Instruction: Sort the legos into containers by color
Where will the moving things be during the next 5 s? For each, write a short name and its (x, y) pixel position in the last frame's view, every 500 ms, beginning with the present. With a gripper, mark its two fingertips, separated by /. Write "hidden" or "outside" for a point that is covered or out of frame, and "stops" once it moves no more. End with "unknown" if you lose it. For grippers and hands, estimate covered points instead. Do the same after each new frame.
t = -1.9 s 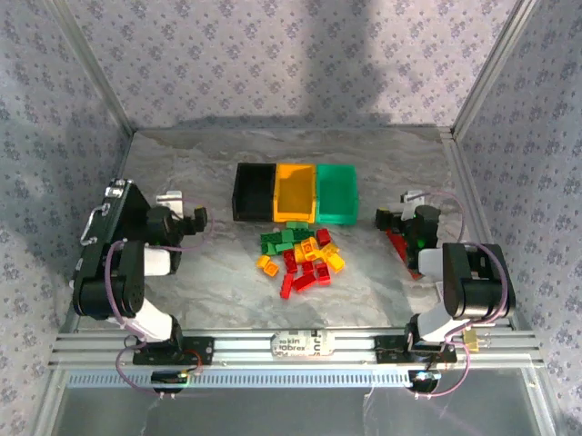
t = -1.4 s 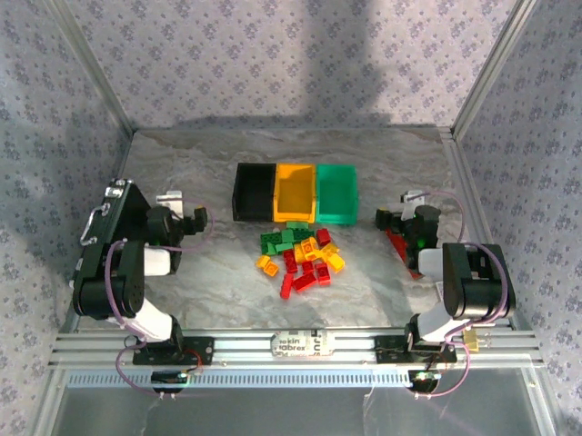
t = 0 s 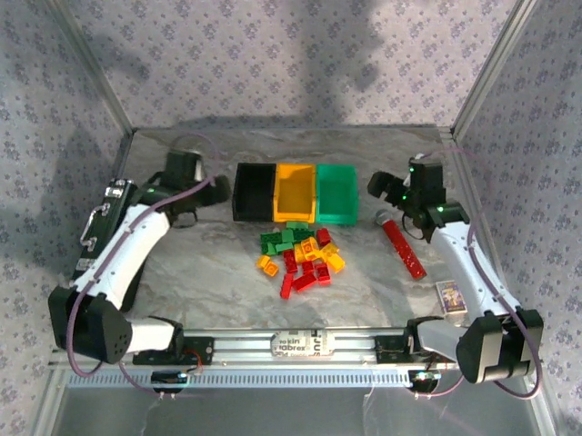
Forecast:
long red lego brick: (286, 286) (286, 286) (286, 286) (286, 286) (286, 286) hidden hidden (271, 243) hidden (257, 191) (258, 190)
robot's left gripper: (190, 196)/(222, 188) (234, 249)/(262, 252) (250, 272)/(273, 277) (265, 282)/(284, 287) (280, 280)/(296, 285) (274, 288)/(288, 292) (279, 289)/(285, 291) (273, 265)/(279, 266) (253, 203)/(259, 203) (242, 188)/(265, 189) (260, 225)/(281, 233)
robot's right gripper: (377, 182)/(406, 195) (363, 208)/(392, 222) (343, 236)/(374, 241) (340, 253)/(367, 256) (345, 257)/(370, 261) (346, 260)/(371, 264) stops

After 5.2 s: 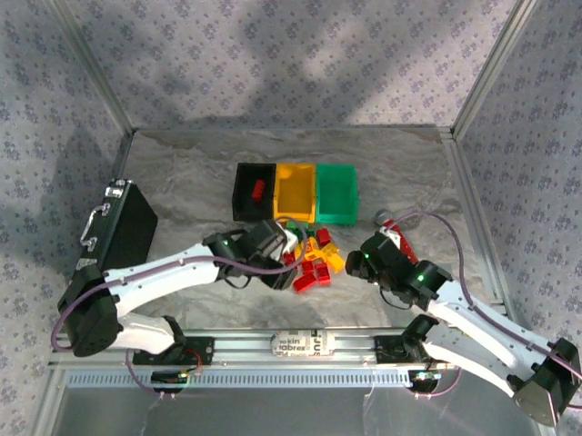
long red lego brick: (304, 282) hidden hidden hidden hidden (256, 208) (256, 203) (256, 198) stops
robot's left gripper: (272, 264)/(289, 275) (286, 284)/(302, 298) (294, 281)/(309, 295) (299, 284)/(306, 290) (289, 255)/(296, 260) (237, 209)/(246, 210) (246, 193)/(254, 193) (238, 185)/(265, 185) (233, 210)/(261, 211) (226, 266)/(253, 269) (223, 284)/(249, 285)
robot's right gripper: (353, 261)/(377, 267) (355, 259)/(378, 266) (356, 260)/(379, 267) (358, 261)/(381, 267) (358, 260)/(381, 267) (348, 263)/(370, 268) (345, 267)/(367, 272) (345, 269)/(368, 274) (343, 271)/(367, 275) (328, 271)/(353, 272) (315, 276)/(334, 274)

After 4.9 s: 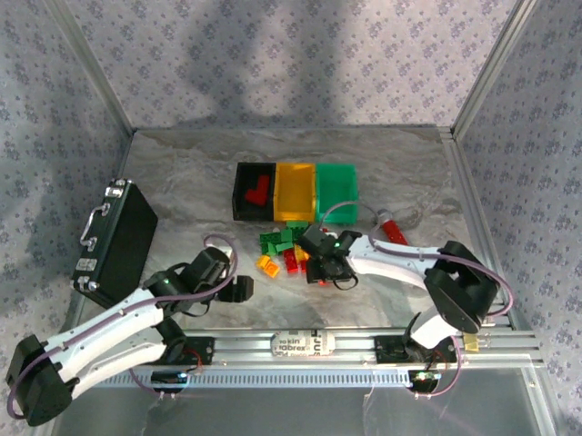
red lego brick: (323, 273) hidden hidden hidden (258, 190) (254, 195) (248, 199) (244, 203) stops
robot's left gripper: (224, 284)/(249, 286) (223, 285)/(249, 287) (224, 286)/(249, 289) (226, 290)/(251, 294) (228, 293)/(253, 297) (224, 293)/(250, 297) (234, 285)/(256, 289) (278, 273)/(292, 276) (280, 274)/(298, 277) (283, 266)/(300, 267) (285, 265)/(294, 266)
robot's right gripper: (315, 275)/(335, 274) (319, 277)/(329, 276) (281, 224)/(292, 223) (256, 192)/(266, 191) (251, 184)/(260, 184) (246, 183)/(265, 181) (251, 183)/(280, 179) (311, 206)/(335, 205) (341, 228)/(364, 231) (343, 232)/(365, 236) (348, 232)/(370, 237)

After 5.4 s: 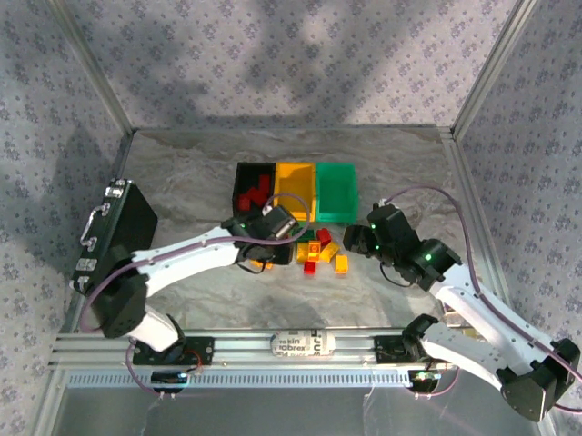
small red lego brick: (309, 268) (309, 268) (309, 268) (309, 268) (309, 268) (308, 268) hidden hidden hidden hidden (255, 182)
robot's left gripper: (277, 252)/(286, 253) (242, 211)/(251, 210) (237, 188)/(264, 187) (222, 216)/(247, 214) (213, 245)/(236, 243) (211, 253)/(233, 250) (210, 254)/(231, 251) (206, 261)/(227, 257) (207, 262)/(227, 259) (211, 263)/(231, 260) (214, 264)/(234, 261)
robot's right gripper: (350, 235)/(371, 239) (348, 241)/(369, 246) (336, 250)/(361, 253) (320, 256)/(342, 257) (299, 260)/(318, 260) (301, 266)/(314, 267) (282, 250)/(291, 250) (251, 195)/(261, 194) (263, 199)/(284, 196) (314, 226)/(333, 224) (321, 231)/(340, 230)

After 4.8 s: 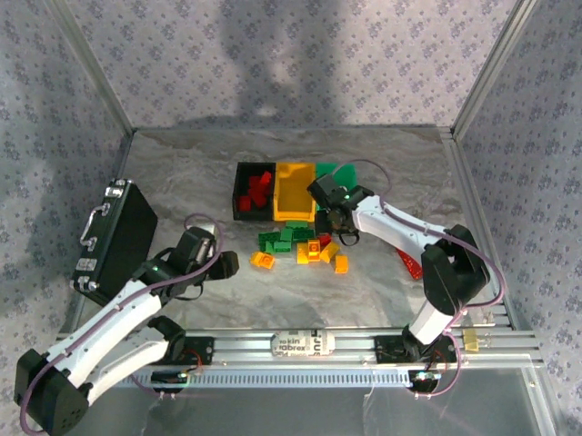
red lego brick: (323, 237) (323, 237) (323, 237) hidden hidden hidden (249, 192) (247, 179) stops
long yellow lego brick: (314, 251) (314, 251) (314, 251) (315, 260) stops
robot's left gripper: (213, 263)/(234, 261) (214, 264)/(234, 261) (214, 264)/(234, 262) (214, 264)/(234, 262) (214, 264)/(233, 262) (213, 268)/(233, 266) (212, 271)/(232, 269) (233, 269)/(254, 270) (248, 261)/(269, 263) (246, 256)/(260, 258) (247, 255)/(255, 255)
robot's right gripper: (324, 229)/(343, 228) (319, 235)/(338, 233) (318, 238)/(335, 237) (322, 242)/(333, 241) (316, 236)/(326, 235) (273, 214)/(283, 212) (246, 204)/(271, 200) (280, 219)/(305, 215) (307, 236)/(330, 234) (313, 238)/(334, 238) (313, 237)/(334, 237)

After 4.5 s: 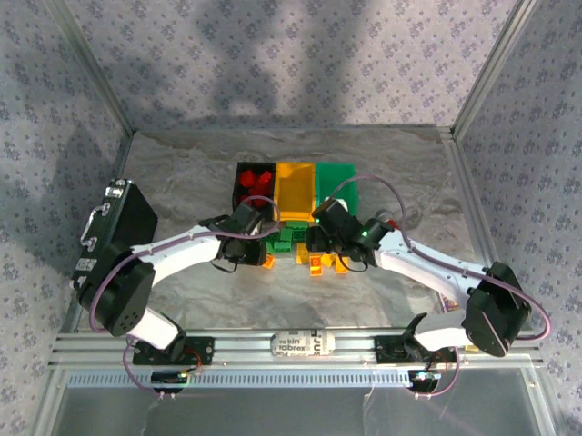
small yellow lego brick: (267, 262) (267, 262) (267, 262) (267, 262) (267, 262) (267, 262) hidden hidden hidden (286, 183) (286, 183)
robot's left gripper: (247, 256)/(260, 257) (247, 255)/(255, 255) (251, 236)/(257, 236) (278, 196)/(284, 196) (267, 205)/(291, 208) (256, 248)/(277, 253) (258, 260)/(276, 264) (269, 253)/(277, 255) (289, 200)/(300, 202) (266, 204)/(291, 210) (245, 240)/(270, 245)
robot's right gripper: (313, 238)/(334, 238) (313, 237)/(334, 237) (319, 236)/(340, 237) (330, 239)/(350, 241) (341, 245)/(361, 247) (339, 247)/(360, 250) (338, 248)/(359, 250) (339, 250)/(359, 253) (340, 247)/(360, 251) (343, 254)/(363, 257) (320, 264)/(343, 265)

